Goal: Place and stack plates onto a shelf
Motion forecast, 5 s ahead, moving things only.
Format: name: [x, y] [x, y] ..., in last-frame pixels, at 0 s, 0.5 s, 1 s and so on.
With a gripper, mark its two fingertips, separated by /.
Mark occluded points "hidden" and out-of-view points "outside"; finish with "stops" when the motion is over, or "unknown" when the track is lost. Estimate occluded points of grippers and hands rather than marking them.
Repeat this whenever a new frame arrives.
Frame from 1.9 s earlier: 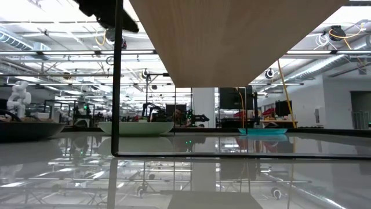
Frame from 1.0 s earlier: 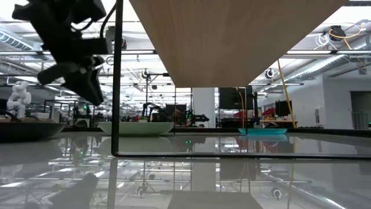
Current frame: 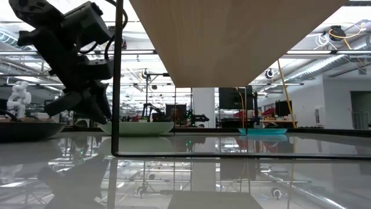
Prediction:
light green plate: [136, 128] [136, 128] [135, 126] [133, 114] [132, 90] [134, 60] [143, 37] hidden hidden hidden hidden
dark green plate: [17, 132] [22, 130] [24, 130] [26, 131] stops
robot's left gripper: [111, 117]/[107, 123] [120, 122]/[112, 132] [119, 127]/[117, 130] [122, 121]/[121, 122] [121, 96]/[120, 97] [126, 63]/[126, 63] [154, 19]/[154, 19] [189, 26]/[189, 26] [195, 38]/[194, 38] stops

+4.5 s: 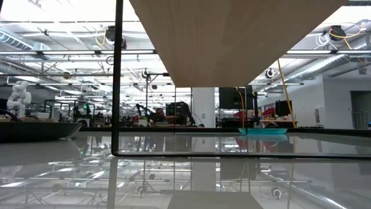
robot's left gripper: [196, 38]/[196, 38] [197, 37]/[196, 37] [200, 28]/[199, 28] [180, 14]/[180, 12] [134, 24]/[132, 21] [123, 22]/[121, 17] [132, 14]/[129, 10] [133, 14]/[130, 11] [140, 4]/outside stops
robot's right gripper: outside outside outside [288, 30]/[288, 30] [278, 71]/[278, 71] [269, 88]/[269, 88] [270, 102]/[270, 102] [271, 114]/[271, 114] [275, 124]/[274, 122] [271, 126]/[269, 121] [271, 126]/[270, 122]

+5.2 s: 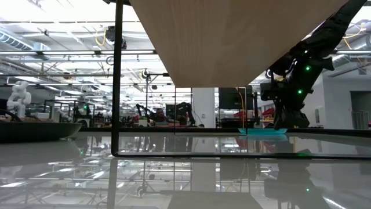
teal plate: [263, 131] [263, 131] [263, 131] [263, 131] [263, 131] [264, 130] [268, 122] [269, 105] [265, 81] hidden hidden
robot's left gripper: [138, 5]/[135, 1] [137, 6]/[134, 2] [137, 6]/[134, 2] [137, 6]/[134, 2] [138, 5]/[135, 2] [138, 5]/[135, 2] [138, 5]/[135, 2] [137, 6]/[134, 2] [137, 6]/[134, 3] [134, 12]/[130, 8] [131, 16]/[127, 13]
robot's right gripper: [271, 126]/[270, 122] [277, 131]/[276, 128] [276, 130]/[274, 125] [275, 130]/[273, 125] [273, 131]/[272, 126] [273, 131]/[273, 130] [274, 128]/[274, 128] [272, 109]/[272, 109] [261, 70]/[261, 70] [242, 33]/[242, 33] [236, 4]/[236, 4]

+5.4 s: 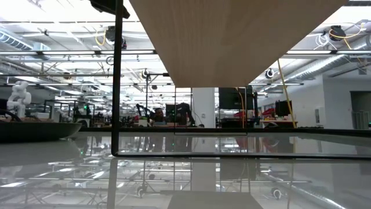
robot's left gripper: [130, 17]/[127, 13] [130, 18]/[128, 13] [129, 16]/[127, 10] [129, 16]/[127, 11] [129, 16]/[127, 11] [129, 16]/[127, 11] [129, 16]/[127, 11] [127, 18]/[125, 12] [91, 44]/[86, 38] [55, 87]/[47, 89] [20, 115]/[6, 117]

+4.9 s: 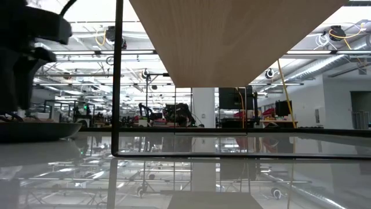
dark green plate: [28, 132] [28, 132] [31, 132] [33, 131] [50, 95] [84, 52] [124, 25] [152, 10] hidden hidden hidden
robot's left gripper: [29, 109]/[16, 111] outside outside outside [5, 99]/[4, 99] [58, 42]/[57, 42] [96, 17]/[95, 17] outside outside [195, 29]/[194, 29] [198, 25]/[197, 25]

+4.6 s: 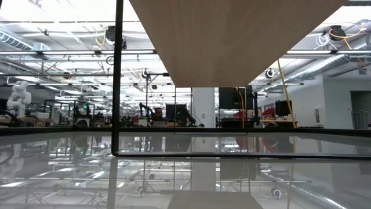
robot's left gripper: [195, 29]/[194, 29] [199, 24]/[198, 23] outside [151, 2]/outside [125, 0]/[124, 0] [118, 24]/[117, 24] [118, 45]/[118, 45] [114, 61]/[114, 61] [111, 66]/[110, 66] [104, 62]/[103, 62] [96, 62]/[95, 62]
robot's right gripper: outside outside outside outside outside [281, 19]/[281, 19] [284, 41]/[284, 41] [284, 60]/[284, 60] [281, 70]/[281, 70] [281, 74]/[281, 74] [280, 73]/[280, 73]

